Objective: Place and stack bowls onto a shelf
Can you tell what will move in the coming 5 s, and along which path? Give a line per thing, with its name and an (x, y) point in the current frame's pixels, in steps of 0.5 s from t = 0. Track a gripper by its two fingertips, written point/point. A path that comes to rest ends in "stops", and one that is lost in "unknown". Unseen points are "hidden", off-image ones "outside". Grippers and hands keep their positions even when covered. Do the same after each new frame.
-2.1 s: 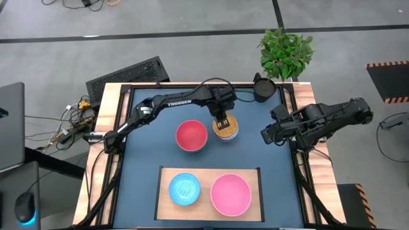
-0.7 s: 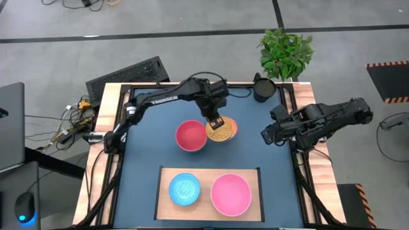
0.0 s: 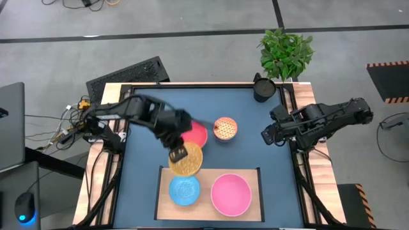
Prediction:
yellow patterned bowl: (185, 159) (183, 181) (185, 189) stops
robot's left gripper: (184, 148)/(184, 148) (181, 168)/(181, 168) (181, 174)/(181, 174) stops

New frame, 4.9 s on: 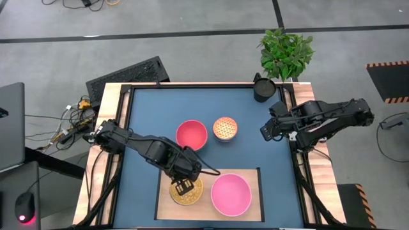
yellow patterned bowl: (187, 189) (186, 186) (185, 187) (182, 191) (180, 189) (178, 186) (181, 188) (182, 186) (182, 184) stops
robot's left gripper: (181, 175)/(181, 175) (181, 173)/(181, 173) (181, 173)/(181, 173) (179, 174)/(179, 174) (180, 178)/(180, 178) (172, 177)/(172, 177) (177, 181)/(177, 181) (176, 176)/(176, 176) (174, 174)/(174, 174) (171, 173)/(171, 173) (174, 172)/(175, 173)

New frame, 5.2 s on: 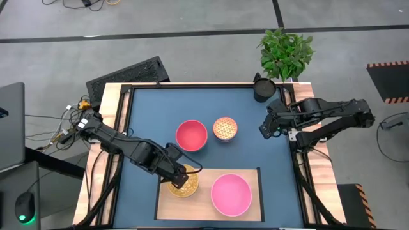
robot's left gripper: (175, 171)/(176, 172) (176, 172)/(177, 173) (175, 175)/(176, 176) (176, 173)/(180, 177) (179, 171)/(182, 175) (177, 168)/(181, 172) (180, 175)/(181, 176) (182, 185)/(182, 185) (180, 181)/(180, 181) (180, 181)/(180, 181) (182, 183)/(182, 183)

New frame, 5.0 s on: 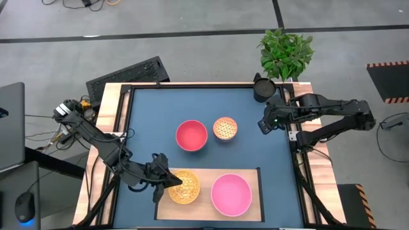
robot's left gripper: (182, 183)/(182, 183) (183, 179)/(183, 179) (189, 166)/(189, 166) (191, 170)/(191, 170) (186, 179)/(186, 179) (182, 180)/(182, 180) (185, 173)/(185, 173) (189, 161)/(189, 161) (196, 140)/(197, 143) (199, 109)/(202, 114) (217, 117)/(219, 122)

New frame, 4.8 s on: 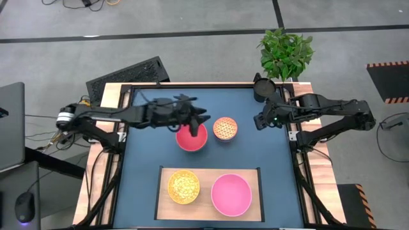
robot's left gripper: (207, 111)/(211, 116) (227, 123)/(229, 130) (227, 132)/(228, 139) (227, 132)/(228, 139) (227, 133)/(227, 140) (225, 132)/(226, 139) (224, 134)/(224, 140) (224, 137)/(224, 142) stops
robot's right gripper: (258, 117)/(266, 114) (256, 118)/(265, 115) (258, 120)/(267, 116) (274, 115)/(284, 113) stops

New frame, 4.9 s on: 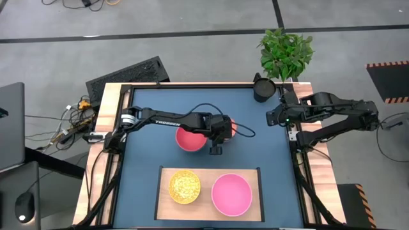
orange patterned bowl: (225, 128) (225, 128) (225, 128) (225, 127) (223, 126) (223, 126) (223, 124) (221, 120) (220, 118) (208, 126) (186, 149)
robot's left gripper: (225, 138)/(225, 139) (224, 136)/(224, 140) (225, 137)/(225, 139) (224, 136)/(224, 139) (225, 137)/(225, 138) (225, 137)/(225, 138) (227, 135)/(227, 135) (227, 131)/(227, 131) (229, 127)/(229, 127) (210, 141)/(210, 141) (183, 166)/(183, 166)

